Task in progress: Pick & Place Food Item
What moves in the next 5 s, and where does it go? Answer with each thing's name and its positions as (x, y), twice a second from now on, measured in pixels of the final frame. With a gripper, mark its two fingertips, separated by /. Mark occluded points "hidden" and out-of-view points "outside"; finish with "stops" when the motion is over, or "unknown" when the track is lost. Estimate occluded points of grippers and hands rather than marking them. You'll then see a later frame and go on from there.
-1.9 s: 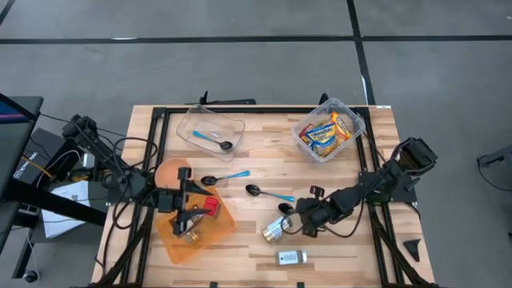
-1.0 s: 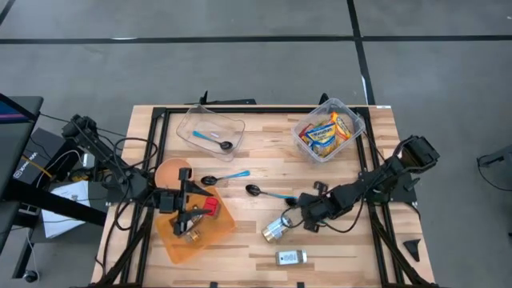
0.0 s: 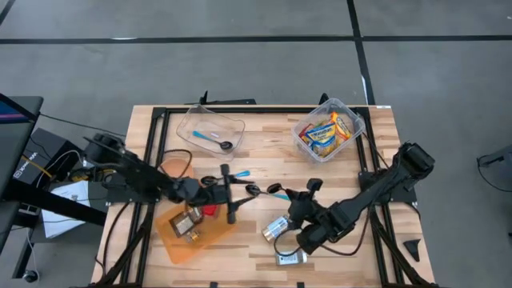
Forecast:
blue-handled spoon: (293, 195) (287, 195) (283, 193) (278, 180) (262, 161) (237, 142) (210, 123) (216, 125) (220, 129) (215, 131) (212, 132)
robot's left gripper: (254, 184)/(256, 196) (263, 183)/(265, 195) (262, 182)/(263, 188) (261, 179)/(261, 179) (248, 164)/(248, 164) (210, 145)/(210, 145) (188, 127)/(189, 127) (195, 127)/(195, 127) (204, 128)/(204, 128) (199, 127)/(199, 127) (197, 127)/(197, 127)
robot's right gripper: (287, 190)/(287, 190) (278, 190)/(278, 190) (278, 189)/(278, 188) (277, 196)/(279, 191) stops

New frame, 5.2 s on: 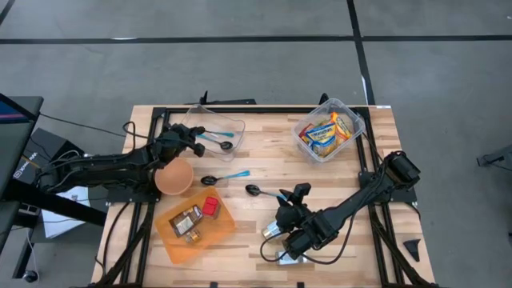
robot's left gripper: (197, 127)/(198, 128) (193, 124)/(197, 127) (193, 125)/(198, 127) (219, 143)/(221, 149) (213, 168)/(212, 175) stops
robot's right gripper: (278, 195)/(280, 189) (278, 196)/(280, 189) (278, 196)/(280, 189) (276, 187)/(279, 181) (262, 195)/(265, 189) (261, 196)/(263, 189) (258, 195)/(260, 189) (258, 196)/(260, 190) (258, 196)/(260, 190) (261, 200)/(263, 194) (262, 196)/(264, 190)

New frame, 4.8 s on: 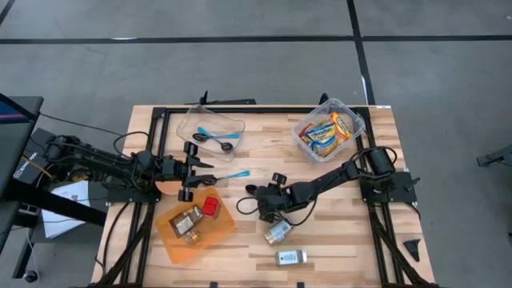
blue-handled spoon: (269, 194) (269, 194) (268, 195) (268, 195) (270, 196) (274, 193) (278, 189) (280, 188) (280, 187) (280, 185) (276, 174)
robot's left gripper: (214, 168)/(214, 175) (214, 168)/(214, 175) (214, 168)/(214, 175) (214, 168)/(214, 175) (215, 168)/(214, 176) (217, 169)/(216, 177) (245, 175)/(246, 182) (257, 175)/(258, 181) (257, 173)/(258, 179) (258, 174)/(258, 174) (255, 166)/(255, 166)
robot's right gripper: (262, 197)/(264, 191) (263, 197)/(265, 191) (264, 198)/(265, 193) (264, 197)/(264, 196) (264, 196)/(264, 195) (264, 185)/(264, 185) (270, 181)/(270, 181) stops

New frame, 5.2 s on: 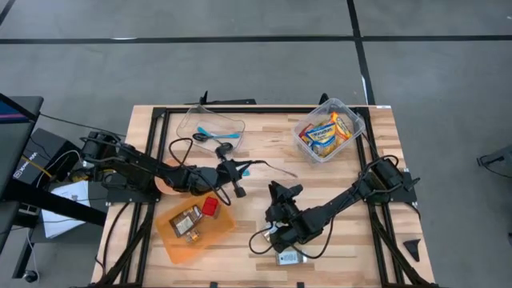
blue-handled spoon: (274, 167) (258, 148) (236, 133) (220, 124) (215, 125) (214, 129) (215, 131) (215, 132) (216, 134) (217, 143) (217, 143)
robot's left gripper: (252, 162)/(252, 162) (240, 148)/(240, 148) (209, 127)/(209, 127) (194, 126)/(194, 126) (191, 125)/(191, 125) (191, 127)/(191, 127) (190, 130)/(190, 130) (191, 130)/(191, 130) (190, 129)/(191, 130) (189, 127)/(192, 129) (203, 132)/(204, 136)

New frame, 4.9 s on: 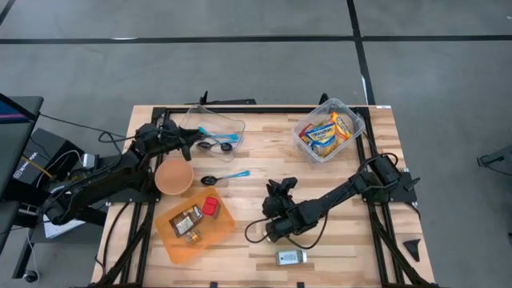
robot's left gripper: (200, 130)/(202, 133) (209, 146)/(209, 151) (207, 156)/(206, 161) (208, 156)/(207, 161) (216, 152)/(216, 158) (218, 165)/(218, 167) (224, 181)/(225, 182) (225, 184)/(225, 184) (226, 180)/(226, 180) (223, 180)/(227, 185) (221, 180)/(225, 185)
robot's right gripper: (267, 184)/(269, 180) (268, 183)/(270, 180) (268, 183)/(270, 180) (268, 183)/(270, 180) (273, 183)/(276, 179) (290, 169)/(293, 166) (289, 160)/(293, 157) (288, 157)/(292, 154) (288, 157)/(292, 155) stops

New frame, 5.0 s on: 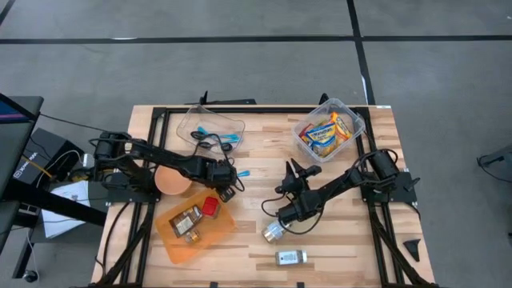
blue-handled spoon: (225, 178) (225, 178) (225, 178) (225, 177) (228, 172) (236, 168) (241, 165) (236, 154) (226, 137) (219, 127) (217, 128)
robot's left gripper: (221, 180)/(225, 185) (220, 175)/(224, 180) (221, 177)/(224, 182) (223, 180)/(224, 182) (225, 176)/(225, 176) (236, 169)/(236, 169) (240, 169)/(240, 169) (233, 152)/(233, 153) (224, 141)/(224, 141) (220, 124)/(220, 124) (218, 125)/(218, 125)
robot's right gripper: (287, 161)/(291, 158) (287, 161)/(291, 158) (287, 161)/(291, 158) (288, 161)/(291, 158) (288, 161)/(291, 158) (288, 161)/(291, 158) (288, 161)/(292, 158) (287, 168)/(291, 166) (283, 178)/(287, 175) stops

